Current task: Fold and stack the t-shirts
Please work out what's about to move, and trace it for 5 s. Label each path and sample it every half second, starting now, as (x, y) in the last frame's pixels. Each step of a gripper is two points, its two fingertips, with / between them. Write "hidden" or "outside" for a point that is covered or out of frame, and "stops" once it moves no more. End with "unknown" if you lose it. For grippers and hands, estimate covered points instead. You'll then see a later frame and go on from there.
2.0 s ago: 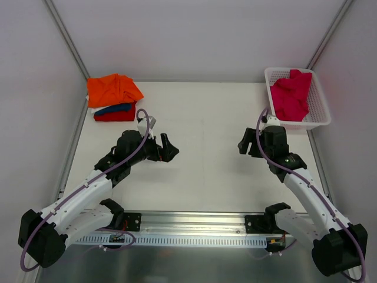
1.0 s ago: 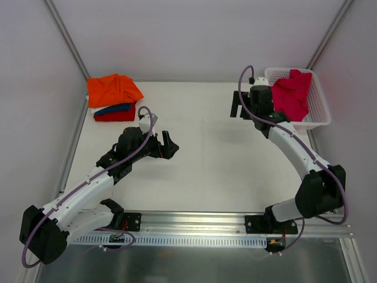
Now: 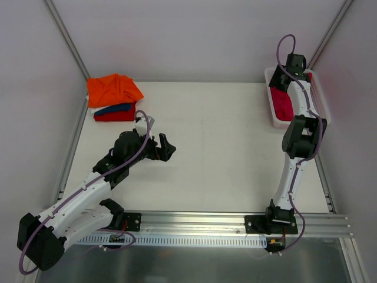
crimson t-shirt: (291, 96) (291, 96) (289, 97) (289, 97) (288, 95) (283, 92) (259, 85) (255, 140) (236, 156) (215, 170) (214, 174)
robot's right gripper: (273, 87)/(284, 91) (276, 94)/(285, 98) (273, 103)/(277, 104) (274, 105)/(274, 105) (281, 86)/(281, 86) (272, 65)/(272, 65) (272, 47)/(272, 47) (290, 60)/(290, 60) (291, 72)/(291, 72) (219, 62)/(219, 62) (226, 93)/(226, 93)

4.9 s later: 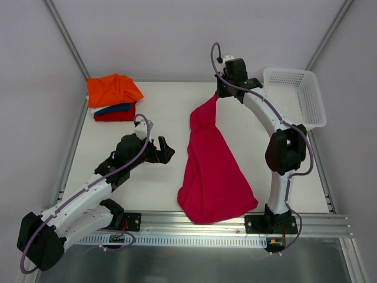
crimson t-shirt: (214, 175) (216, 173) (216, 172) (217, 172) (217, 172) (217, 172) (217, 172) (217, 172) (217, 172) (216, 168) (203, 147)
robot's left gripper: (156, 147)/(174, 150) (157, 148)/(174, 151) (163, 156)/(180, 159) (183, 178)/(194, 183) (186, 187)/(197, 191) (196, 189)/(207, 194) (191, 188)/(203, 193) (188, 187)/(201, 192) (193, 190)/(194, 191) (190, 178)/(190, 178) (153, 140)/(153, 140)
robot's right gripper: (219, 92)/(219, 92) (244, 82)/(244, 82) (251, 94)/(251, 94) (251, 97)/(251, 97) (250, 99)/(250, 99) (249, 99)/(249, 99) (248, 99)/(248, 99) stops

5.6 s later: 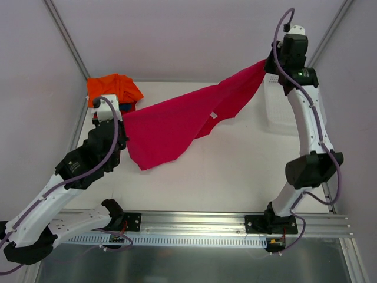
crimson t-shirt: (184, 118) (198, 104) (200, 130) (197, 144) (195, 150) (193, 155) (192, 157) stops
robot's left gripper: (116, 119)/(116, 119) (77, 102)/(78, 102) (58, 98)/(59, 98) (91, 102)/(91, 102) (132, 110)/(133, 110) (127, 106)/(150, 108) (128, 112)/(151, 113) (131, 122)/(153, 122) (132, 128)/(150, 128) (142, 130)/(151, 130) (142, 131)/(152, 130)
robot's right gripper: (268, 63)/(268, 63) (314, 46)/(314, 46) (356, 67)/(356, 67) (306, 60)/(306, 60) (254, 91)/(254, 91) (238, 94)/(247, 94) (228, 100)/(238, 100) (211, 134)/(219, 133) (205, 151)/(214, 150) (203, 155)/(211, 154) (202, 156)/(210, 155)

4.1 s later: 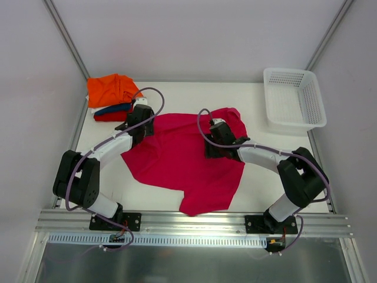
crimson t-shirt: (191, 157) (191, 157) (190, 157) (190, 157) (190, 157) (190, 157) (190, 157) (185, 155) (181, 151) stops
robot's left gripper: (137, 129)/(148, 129) (142, 133)/(151, 132) (139, 129)/(149, 128) (133, 127)/(143, 127) (132, 133)/(141, 132) (136, 132)/(144, 131) (139, 132)/(139, 132) (130, 110)/(131, 110) (126, 98)/(127, 98) (114, 98)/(134, 97) (114, 112)/(135, 109)
robot's right gripper: (205, 154)/(213, 153) (202, 155)/(210, 154) (202, 156)/(209, 155) (202, 156)/(209, 155) (202, 156)/(209, 155) (202, 156)/(209, 155) (202, 155)/(208, 154) (200, 156)/(207, 156) (201, 160)/(207, 159) (201, 160)/(207, 159) (200, 167)/(206, 166)

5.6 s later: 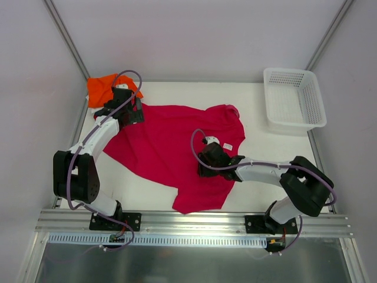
crimson t-shirt: (180, 151) (183, 152) (183, 152) (183, 152) (183, 152) (182, 151) (184, 152) (188, 152) (192, 152) (194, 152) (198, 152)
robot's left gripper: (118, 122)/(139, 119) (120, 124)/(140, 120) (120, 134)/(140, 130) (120, 153)/(140, 148) (127, 155)/(145, 148) (129, 153)/(147, 147) (129, 153)/(147, 147) (127, 154)/(145, 148) stops
robot's right gripper: (198, 172)/(205, 171) (226, 176)/(234, 176) (229, 175)/(237, 174) (228, 173)/(235, 172) (223, 169)/(230, 169) (213, 166)/(219, 166) (224, 171)/(231, 171) (229, 172)/(236, 172) (234, 169)/(242, 171) (239, 166)/(246, 169) (243, 161)/(250, 164)

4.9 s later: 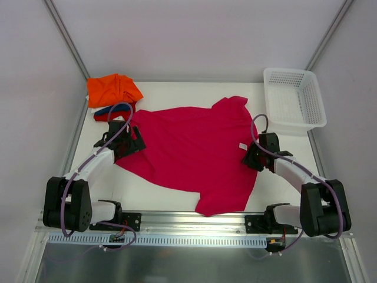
crimson t-shirt: (196, 152) (209, 152) (210, 152) (210, 152) (210, 152) (208, 150) (206, 149) (204, 144) (203, 139) (201, 135) (201, 135)
robot's left gripper: (126, 153)/(144, 146) (126, 153)/(144, 146) (127, 154)/(145, 146) (128, 159)/(144, 152) (132, 167)/(149, 160) (133, 167)/(151, 160) (133, 166)/(151, 159) (133, 165)/(151, 158) (133, 165)/(151, 158) (133, 168)/(150, 162) (135, 171)/(146, 166)
robot's right gripper: (242, 162)/(248, 165) (255, 158)/(261, 163) (256, 154)/(263, 158) (252, 153)/(259, 156) (239, 167)/(247, 169) (230, 171)/(238, 171) (221, 163)/(229, 162) (220, 153)/(228, 152) (220, 140)/(228, 139) (223, 141)/(231, 141) (229, 134)/(237, 134)

